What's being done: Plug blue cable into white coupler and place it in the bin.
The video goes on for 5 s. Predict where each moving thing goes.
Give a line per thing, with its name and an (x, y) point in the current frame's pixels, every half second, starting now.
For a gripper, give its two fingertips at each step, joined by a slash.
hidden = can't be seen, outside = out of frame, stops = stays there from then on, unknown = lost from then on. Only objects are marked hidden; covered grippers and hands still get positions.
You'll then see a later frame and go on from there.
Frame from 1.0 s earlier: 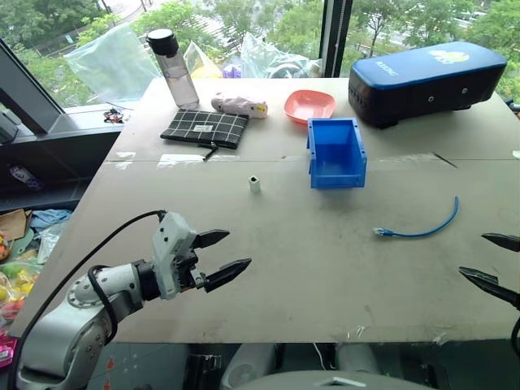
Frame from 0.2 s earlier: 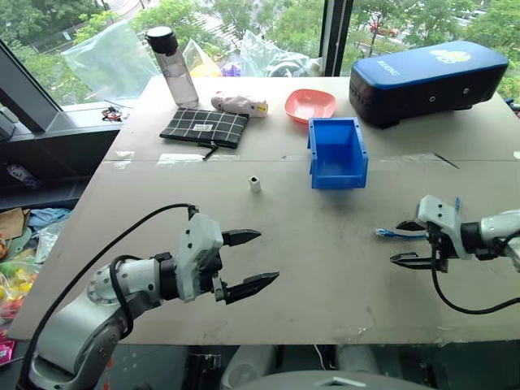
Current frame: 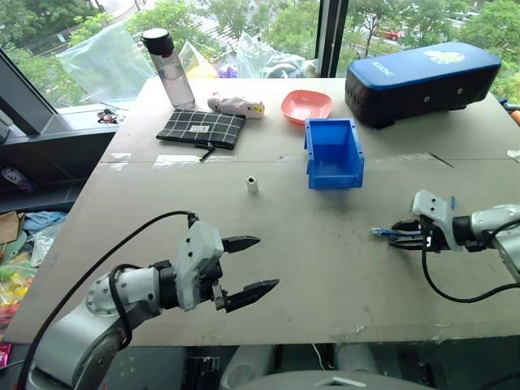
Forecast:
blue cable: (424, 232) (367, 235) (346, 232) (348, 221) (350, 210) (354, 197) (368, 171) (383, 145) (389, 139) (396, 141) (390, 148)
white coupler: (252, 185) (239, 188) (248, 187) hidden hidden hidden hidden (245, 188) (249, 187) (253, 188) (277, 204)
left gripper: (261, 240)/(279, 280) (259, 228)/(281, 266) (262, 223)/(279, 259) (280, 223)/(292, 247) (298, 222)/(305, 234) (313, 219)/(315, 223) (293, 212)/(304, 224) (274, 205)/(293, 226) (262, 195)/(278, 212) (259, 189)/(268, 200) (280, 201)/(284, 210)
right gripper: (391, 227)/(388, 242) (331, 238)/(330, 244) (327, 218)/(323, 245) (327, 217)/(321, 238) (328, 217)/(318, 230) (323, 206)/(316, 213) (331, 186)/(326, 192) (340, 166)/(336, 171) (343, 161)/(339, 167) (345, 165)/(341, 171) (341, 177)/(337, 184)

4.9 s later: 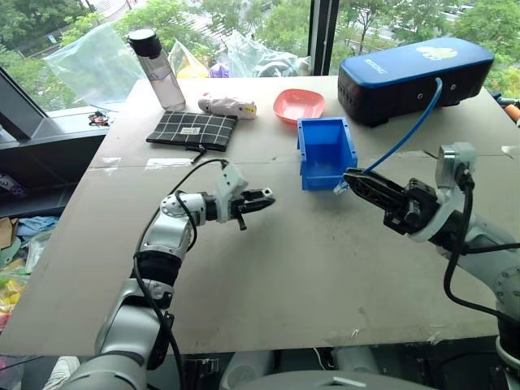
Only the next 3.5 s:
blue cable: (401, 143) (348, 167) (331, 179) (318, 179) (342, 144) (352, 101) (338, 108) (330, 112)
white coupler: (267, 195) (314, 239) (314, 239) (312, 239) (316, 207) (318, 164) (323, 164) (326, 163)
left gripper: (271, 193)/(275, 201) (317, 235)/(318, 248) (316, 235)/(318, 248) (314, 235)/(317, 249) (286, 220)/(298, 243) (257, 207)/(279, 233) (237, 213)/(261, 238) (224, 217)/(249, 241)
right gripper: (347, 169)/(343, 175) (317, 210)/(314, 218) (314, 223)/(310, 232) (310, 228)/(307, 236) (318, 189)/(314, 196) (334, 147)/(328, 156) (395, 177)/(377, 199) (431, 194)/(407, 225)

